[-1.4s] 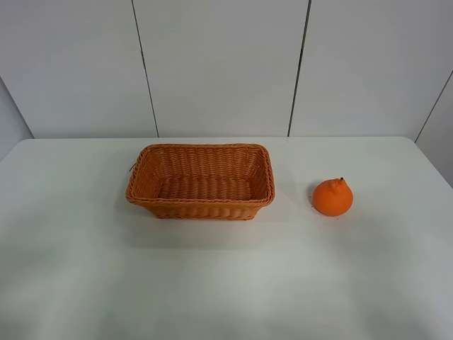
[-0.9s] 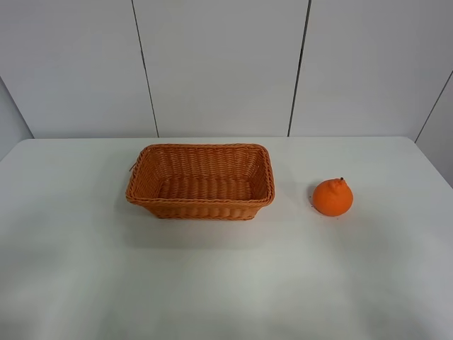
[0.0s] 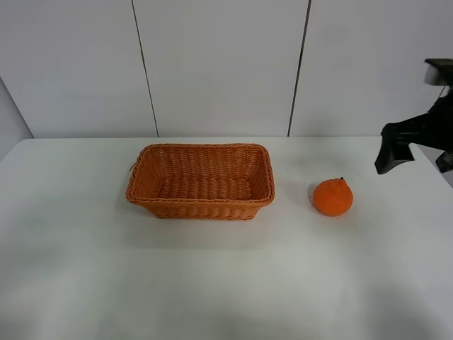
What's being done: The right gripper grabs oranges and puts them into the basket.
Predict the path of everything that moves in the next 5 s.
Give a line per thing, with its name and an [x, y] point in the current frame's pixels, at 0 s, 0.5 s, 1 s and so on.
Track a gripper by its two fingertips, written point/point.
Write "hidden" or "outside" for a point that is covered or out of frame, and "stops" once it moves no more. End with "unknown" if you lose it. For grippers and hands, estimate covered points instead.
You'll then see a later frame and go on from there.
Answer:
orange with a short stem: [333, 197] [333, 197] [333, 197] [333, 197] [331, 199] [338, 184] [345, 138] [287, 117] [244, 144] [212, 178] [215, 180]
black right gripper: [379, 174]/[442, 172] [334, 178]/[383, 176] [321, 187]/[365, 185] [318, 197]/[360, 195] [320, 203]/[352, 200] [334, 187]/[348, 183] [343, 141]/[351, 136] [285, 121]/[294, 115] [238, 148]/[253, 142] [201, 182]/[223, 175] [189, 141]/[231, 129]

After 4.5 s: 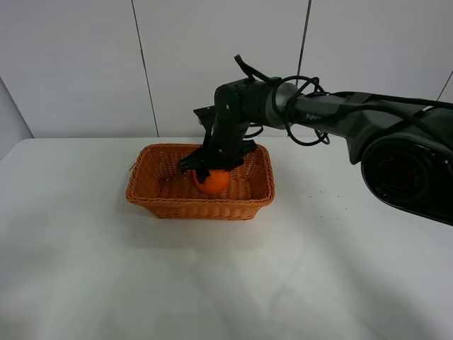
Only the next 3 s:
black right gripper: [201, 183]/[223, 176] [190, 142]/[231, 131] [261, 118]/[304, 112] [328, 100]/[370, 100] [331, 101]/[375, 102] [371, 172]/[428, 171] outside

